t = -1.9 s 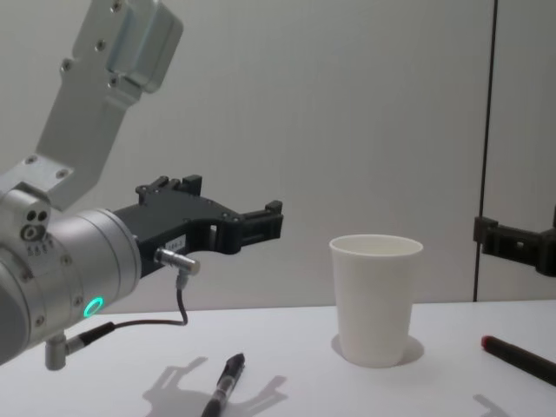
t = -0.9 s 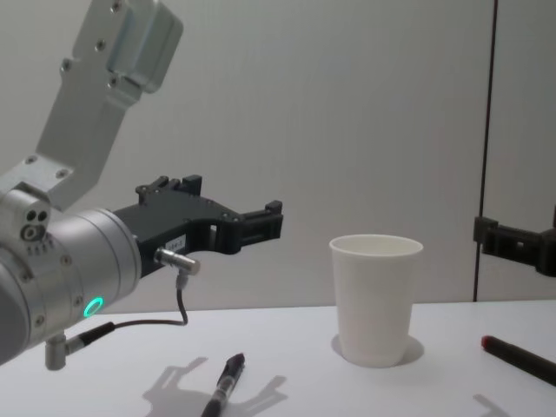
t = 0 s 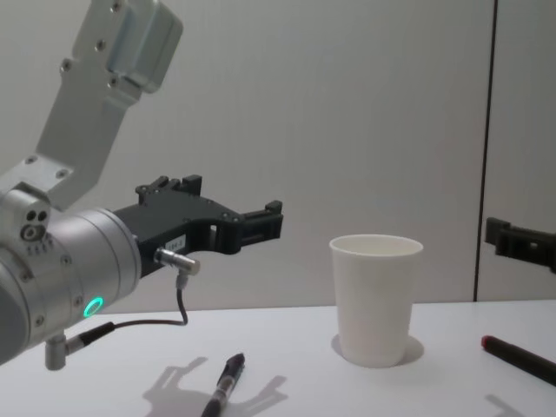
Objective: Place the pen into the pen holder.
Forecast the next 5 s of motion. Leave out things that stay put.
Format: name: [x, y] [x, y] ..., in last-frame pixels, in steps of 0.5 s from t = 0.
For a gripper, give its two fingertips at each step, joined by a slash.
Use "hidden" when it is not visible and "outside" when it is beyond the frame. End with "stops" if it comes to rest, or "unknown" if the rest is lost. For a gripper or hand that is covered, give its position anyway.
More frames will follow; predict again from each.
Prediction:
right gripper: [493, 230]/[554, 216] [537, 234]/[554, 220] outside outside outside outside outside outside [531, 339]/[554, 320] [521, 357]/[554, 335] [511, 374]/[554, 350]

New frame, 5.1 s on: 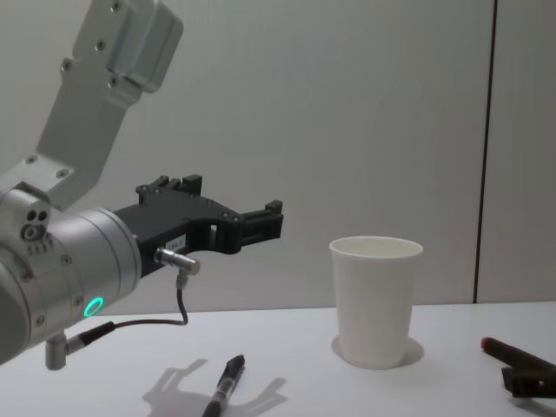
black marker with red ends: [542, 367] [542, 367] [541, 367] [540, 367] [554, 361] [554, 348] [550, 302] [534, 235] [500, 162] [429, 110] [379, 107]
right gripper: [509, 378]/[554, 353] [518, 376]/[554, 355] [527, 374]/[554, 358] [536, 372]/[554, 361] [554, 365]/[554, 356] [553, 352]/[554, 343] [546, 308]/[554, 300] [529, 238]/[548, 229] [493, 165]/[514, 154] [424, 117]/[445, 105] [374, 113]/[394, 102]

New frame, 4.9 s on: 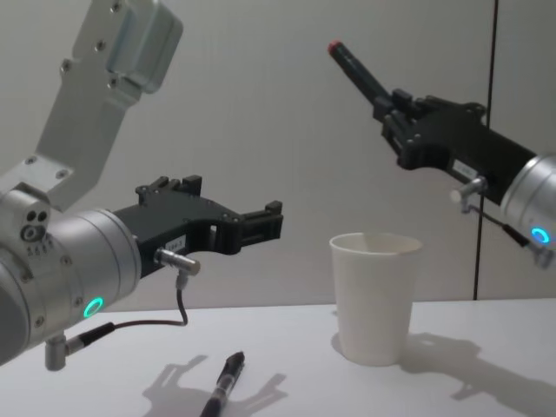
black marker with red ends: [384, 104] [361, 120] [347, 139] [344, 157] [344, 217] [343, 267] [341, 278] stops
white paper cup: [375, 300] [375, 300] [375, 300] [375, 300] [369, 298] [360, 297] stops
right gripper: [379, 109]/[399, 98] [357, 126]/[376, 115] [343, 145]/[362, 134] [339, 162]/[357, 151] [334, 174]/[361, 158] [325, 182]/[371, 156] [330, 185]/[389, 154] [376, 176]/[438, 147] [402, 179]/[467, 153] [432, 192]/[501, 171] [458, 208]/[533, 191]

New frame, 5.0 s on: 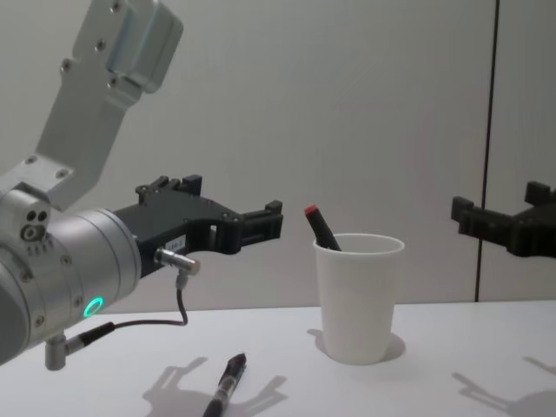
left gripper: [195, 185]/[276, 214] [195, 185]/[276, 214] [195, 186]/[276, 214] [191, 198]/[272, 222] [180, 232]/[263, 252] [166, 275]/[253, 292] [165, 325]/[256, 340] [169, 364]/[261, 381] [173, 378]/[265, 393] [172, 388]/[264, 401] [170, 392]/[263, 405]
right gripper: [458, 208]/[533, 191] [479, 226]/[554, 212] stops

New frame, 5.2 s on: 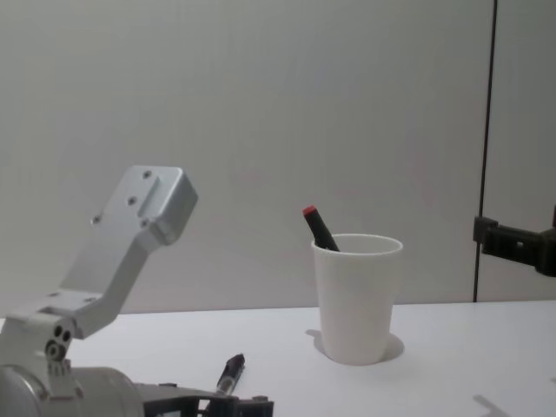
black and clear ballpoint pen: [218, 400] [218, 400] [218, 400] [218, 400] [218, 400] [218, 400] [224, 400] [231, 397] [228, 389] [195, 319] [203, 244]
left gripper: [170, 393]/[263, 407] [191, 394]/[285, 412] [192, 394]/[286, 412] [188, 394]/[282, 412] [185, 393]/[278, 411] [190, 393]/[268, 408] [207, 395]/[251, 404] [218, 394]/[239, 399] [217, 387]/[236, 392] [186, 315]/[206, 320] [191, 242]/[209, 247]

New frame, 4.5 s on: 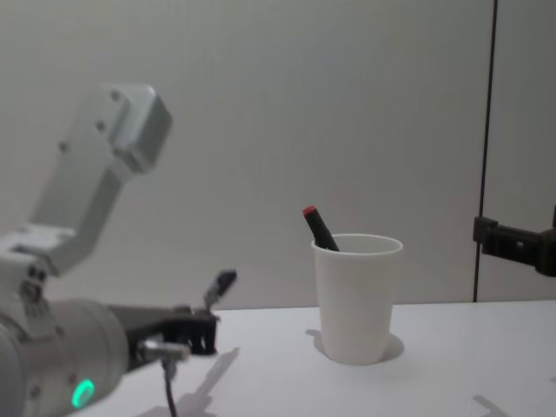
black and clear ballpoint pen: [195, 319] [203, 244] [211, 170] [263, 135] [338, 143] [361, 150] [372, 158] [384, 165] [399, 171] [412, 177] [415, 178]
left gripper: [186, 315]/[206, 320] [191, 242]/[209, 247] [197, 169]/[213, 174] [248, 136]/[264, 138] [323, 143]/[338, 145] [346, 150]/[361, 152] [357, 157]/[372, 160] [369, 164]/[383, 167] [384, 171]/[398, 174] [396, 176]/[410, 180] [399, 177]/[414, 181]

